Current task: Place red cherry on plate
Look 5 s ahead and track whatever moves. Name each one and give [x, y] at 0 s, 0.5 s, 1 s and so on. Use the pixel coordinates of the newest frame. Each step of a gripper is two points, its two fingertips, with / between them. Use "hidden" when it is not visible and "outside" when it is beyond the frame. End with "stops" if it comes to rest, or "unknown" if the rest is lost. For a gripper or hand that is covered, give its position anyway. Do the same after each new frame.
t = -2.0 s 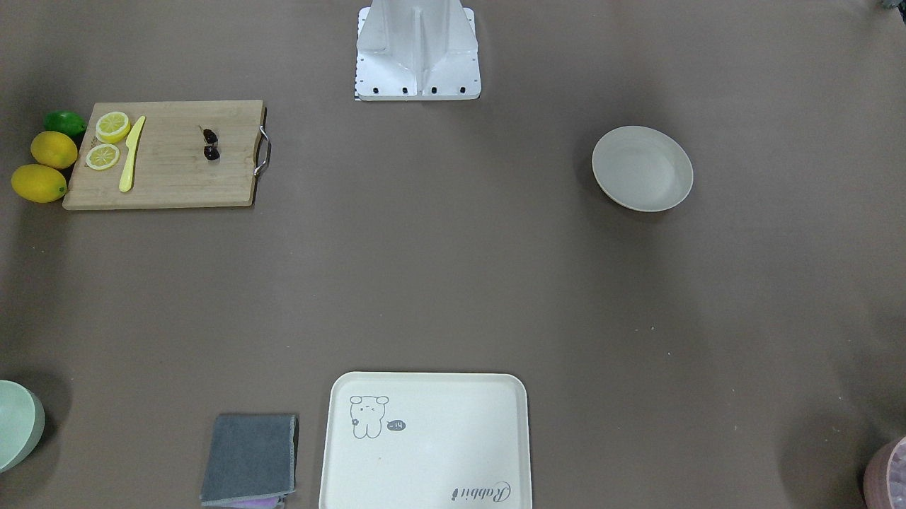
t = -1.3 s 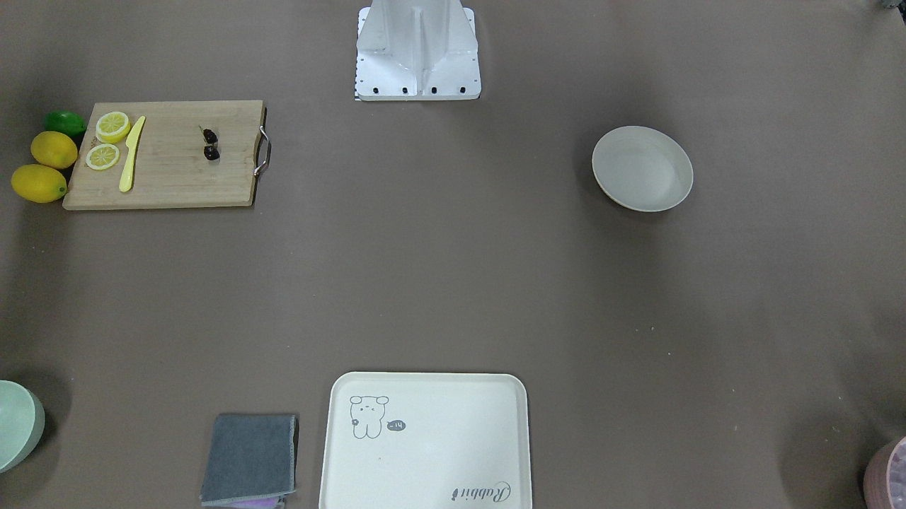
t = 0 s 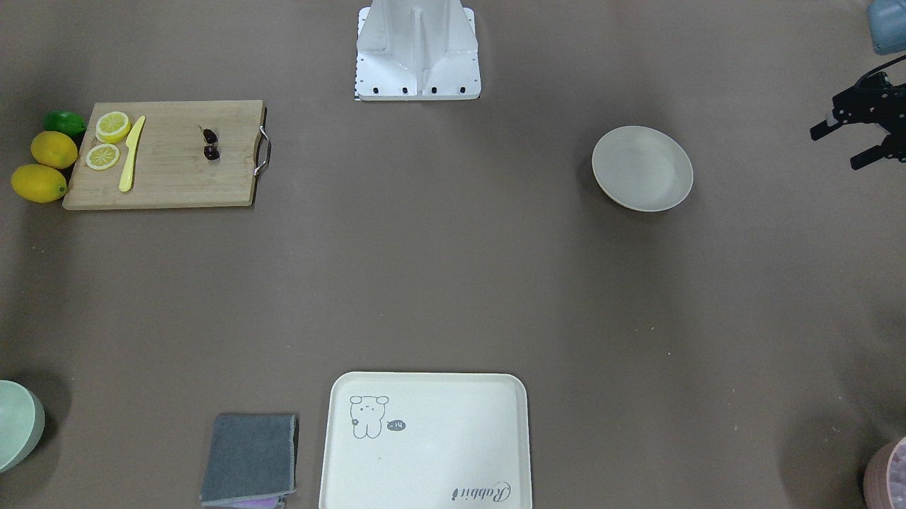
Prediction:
round cream plate: [643, 168] [643, 168] [643, 168] [643, 168] [643, 168] [643, 168] [643, 168] [640, 162] [637, 155] [633, 148] [618, 144]
robot's left gripper: [835, 170]/[798, 142] [784, 198]/[748, 171] [752, 214]/[719, 189] [714, 203]/[685, 179] [712, 191]/[683, 167] [703, 192]/[675, 169] [694, 190]/[671, 171] [691, 187]/[681, 178] [687, 183]/[686, 183] [674, 169]/[673, 168] [661, 171]/[660, 170]

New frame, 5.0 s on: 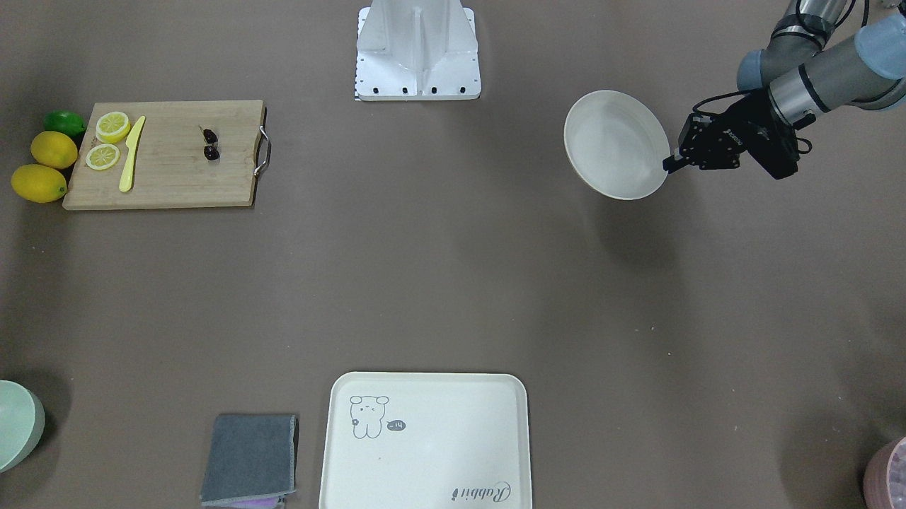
round cream plate: [617, 144] [541, 186] [464, 227] [446, 245] [433, 248] [424, 239] stops
robot's left gripper: [659, 172]/[658, 171] [595, 204]/[594, 203] [530, 234]/[529, 234] [507, 258]/[505, 258] [489, 259]/[487, 259] [477, 250]/[475, 249] [478, 247]/[467, 243] [517, 257]/[474, 241] [697, 281]/[642, 262] [904, 241]/[853, 226] outside/[885, 204]

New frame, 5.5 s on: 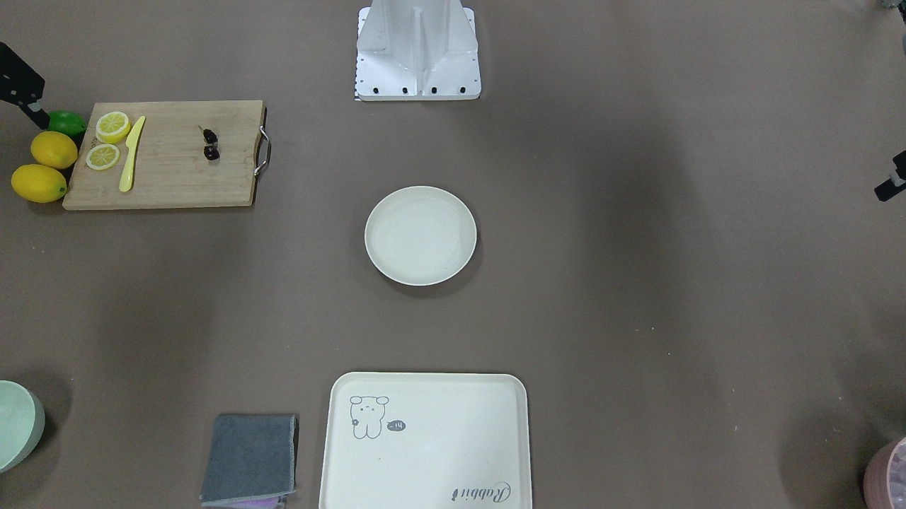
dark red cherry pair: [211, 144] [211, 144] [211, 144] [211, 144] [211, 144] [211, 144] [211, 144] [218, 147] [235, 155] [256, 165] [314, 190]
robot's right gripper: [39, 124]/outside [101, 113]/[36, 123] [185, 127]/[129, 132] [219, 133]/[169, 138] [229, 140]/[183, 144] [226, 147]/[191, 150] [213, 150]/[208, 150] [203, 146]/[200, 146] [181, 143]/[178, 143] [250, 164]/[247, 164] [352, 214]/[350, 213]

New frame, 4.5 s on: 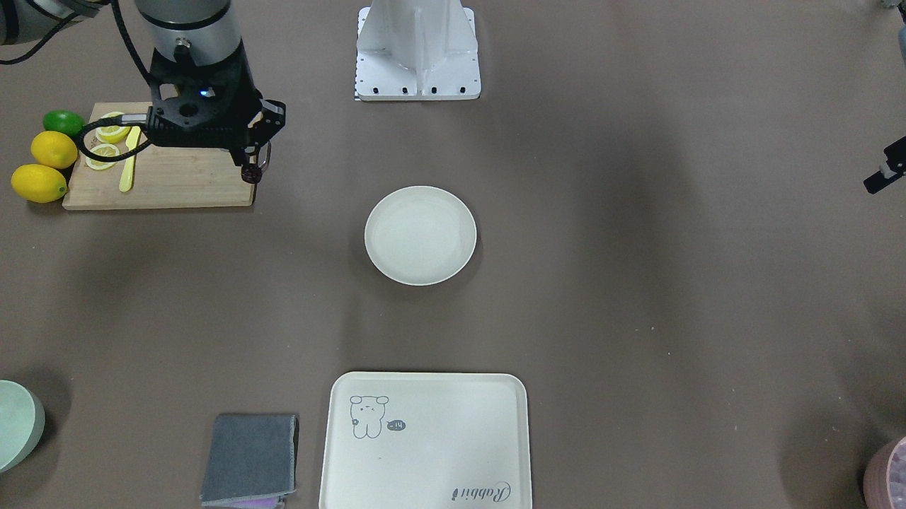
dark red cherry pair: [251, 163] [309, 188] [368, 214] [419, 235] [420, 230] stops
robot's left gripper: outside/[870, 190] outside/[870, 190] outside/[872, 190] outside/[877, 190] outside/[878, 190] outside/[883, 189] outside/[885, 190] outside/[890, 197] outside/[880, 215] [904, 227]/[850, 218] [896, 224]/[843, 214]
robot's right gripper: [243, 161]/[240, 161] [344, 209]/[342, 209] [401, 240]/[398, 239] [420, 239]/[418, 239] [422, 232]/[420, 232] [428, 236]/[402, 235] [329, 212]/[265, 214] [136, 224]/[58, 235] [4, 210]/outside outside outside

